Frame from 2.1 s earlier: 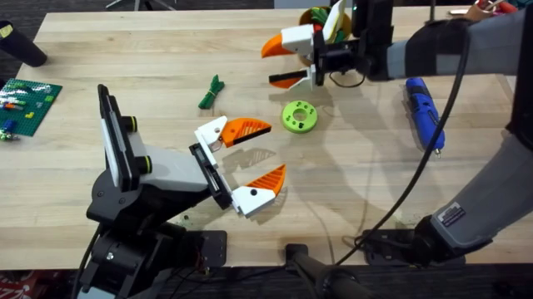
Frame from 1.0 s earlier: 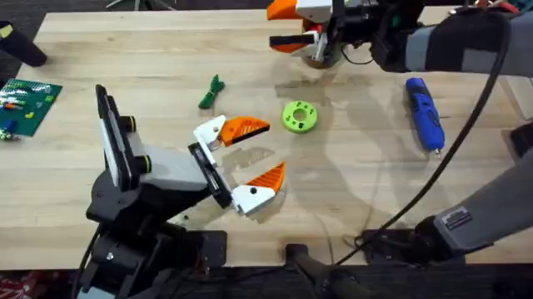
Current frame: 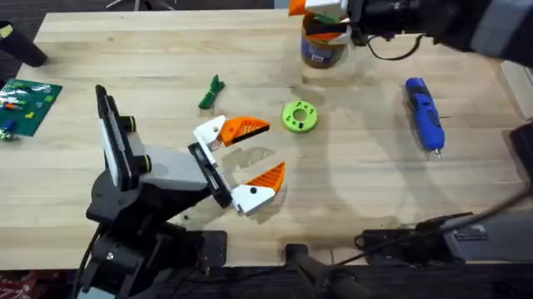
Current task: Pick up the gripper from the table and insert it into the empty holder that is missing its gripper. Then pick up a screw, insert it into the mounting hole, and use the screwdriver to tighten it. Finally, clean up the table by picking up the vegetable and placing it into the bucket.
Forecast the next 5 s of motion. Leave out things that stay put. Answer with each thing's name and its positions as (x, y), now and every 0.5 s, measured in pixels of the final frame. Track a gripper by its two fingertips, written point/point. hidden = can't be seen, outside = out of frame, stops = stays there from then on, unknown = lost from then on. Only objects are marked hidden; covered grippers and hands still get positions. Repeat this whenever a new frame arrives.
orange gripper finger piece: (243, 129) (243, 129) (243, 129) (243, 129) (242, 128) (239, 127) (237, 125) (235, 122) (232, 121) (222, 124) (217, 123)
left gripper: (270, 125)/(284, 161) (270, 125)/(284, 161) (270, 125)/(284, 161) (270, 125)/(284, 161) (269, 125)/(284, 161) (267, 123)/(283, 159) (264, 121)/(282, 158) (261, 116)/(282, 157) (256, 112)/(281, 155) (244, 114)/(277, 149) (238, 111)/(273, 142)
right gripper: (289, 14)/(306, 32) (300, 84)/(317, 87) (268, 104)/(280, 112) (253, 112)/(267, 122) (249, 115)/(261, 124) (248, 117)/(256, 124) (246, 118)/(252, 123) (243, 115)/(248, 119) (237, 113)/(243, 117) (225, 115)/(231, 120) (216, 114)/(223, 119)

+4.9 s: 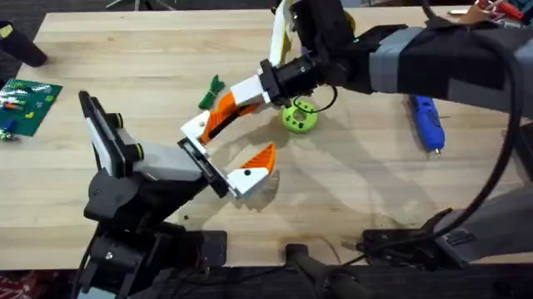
orange gripper finger piece: (217, 123) (217, 123) (216, 122) (227, 129) (233, 133) (233, 133) (233, 133) (231, 131) (230, 130) (227, 128) (223, 123)
left gripper: (238, 111)/(273, 142) (237, 111)/(273, 142) (237, 110)/(273, 142) (251, 120)/(282, 158) (259, 125)/(286, 166) (259, 125)/(286, 166) (259, 125)/(286, 166) (257, 124)/(285, 164) (255, 122)/(285, 162) (252, 119)/(282, 158) (246, 113)/(278, 149)
right gripper: (217, 114)/(223, 119) (215, 114)/(221, 119) (213, 115)/(219, 119) (215, 105)/(229, 108) (231, 94)/(246, 99) (252, 106)/(265, 115) (245, 120)/(254, 125) (240, 121)/(249, 125) (236, 121)/(243, 126) (231, 119)/(237, 124) (226, 115)/(232, 120)

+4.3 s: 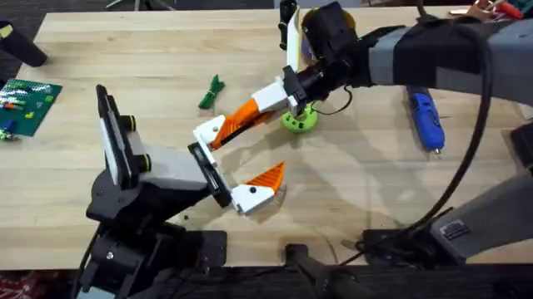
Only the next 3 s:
orange gripper finger piece: (229, 130) (225, 125) (221, 120) (216, 117) (208, 119) stops
left gripper: (254, 121)/(284, 161) (248, 116)/(280, 153) (243, 110)/(275, 144) (236, 106)/(271, 136) (229, 108)/(267, 133) stops
right gripper: (233, 121)/(239, 126) (228, 117)/(234, 122) (222, 112)/(229, 117) (216, 109)/(222, 114) (206, 112)/(212, 117) stops

